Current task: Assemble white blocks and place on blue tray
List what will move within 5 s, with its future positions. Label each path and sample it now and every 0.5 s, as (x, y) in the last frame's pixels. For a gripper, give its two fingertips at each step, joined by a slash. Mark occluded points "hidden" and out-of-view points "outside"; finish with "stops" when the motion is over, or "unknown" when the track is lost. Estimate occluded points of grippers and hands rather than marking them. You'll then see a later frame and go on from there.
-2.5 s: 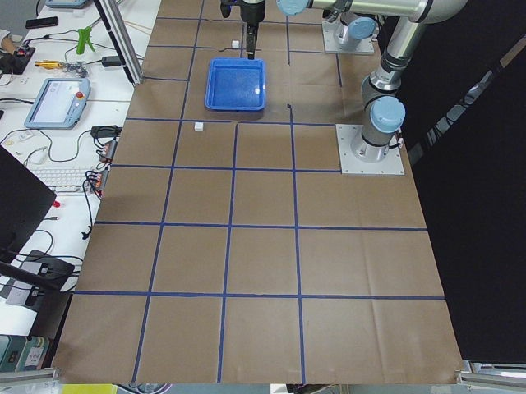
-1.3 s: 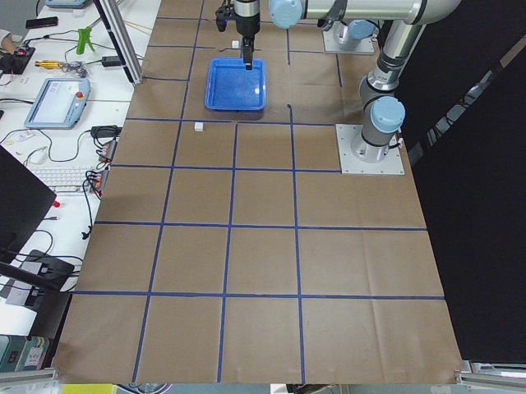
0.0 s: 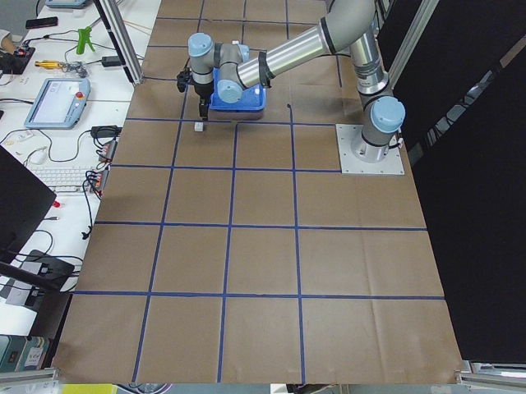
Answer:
small white block: (199, 126) (199, 126) (198, 124) (197, 121) (218, 95) (231, 86) (238, 87) stops
robot's left gripper: (201, 124)/(204, 109) (196, 131)/(200, 117) (196, 128)/(198, 121) (192, 121)/(195, 115) (207, 93)/(213, 89) (230, 87)/(237, 87) (236, 86)/(243, 86) (236, 88)/(246, 89) (232, 78)/(251, 79) (242, 50)/(264, 48) (247, 46)/(266, 39)
robot's right gripper: outside outside outside (250, 16)/(232, 15) (246, 33)/(229, 32) (247, 39)/(230, 39) (246, 42)/(230, 42) (246, 43)/(230, 43) (241, 44)/(233, 44) (239, 44)/(233, 43) (235, 35)/(229, 34)

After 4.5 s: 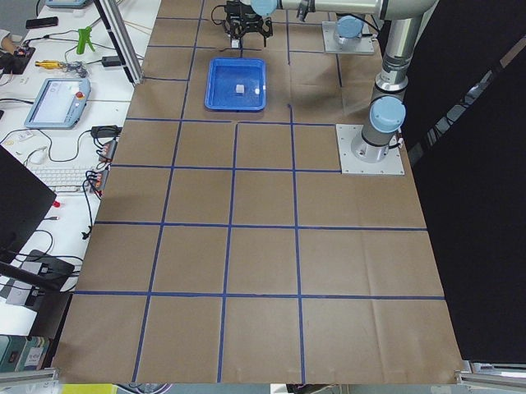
small white block: (235, 44) (233, 39) (231, 31) (232, 46) (234, 61) (235, 76) (238, 78) (239, 81) stops
robot's left gripper: (242, 50)/(264, 48) (247, 46)/(266, 39) (248, 61)/(256, 47) (251, 62)/(254, 47) stops
robot's right gripper: (239, 44)/(233, 43) (235, 35)/(229, 34) (236, 34)/(229, 34) (236, 48)/(229, 47) (236, 65)/(229, 64) (239, 75)/(233, 74) (244, 79)/(237, 78) stops

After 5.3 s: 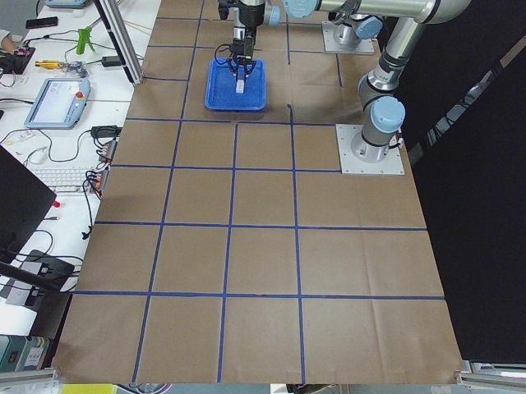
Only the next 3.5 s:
robot's right gripper: (245, 83)/(238, 83) (245, 83)/(238, 83) (246, 83)/(237, 82) (249, 79)/(232, 77) (249, 60)/(232, 57) (251, 34)/(238, 28) (252, 7)/outside outside

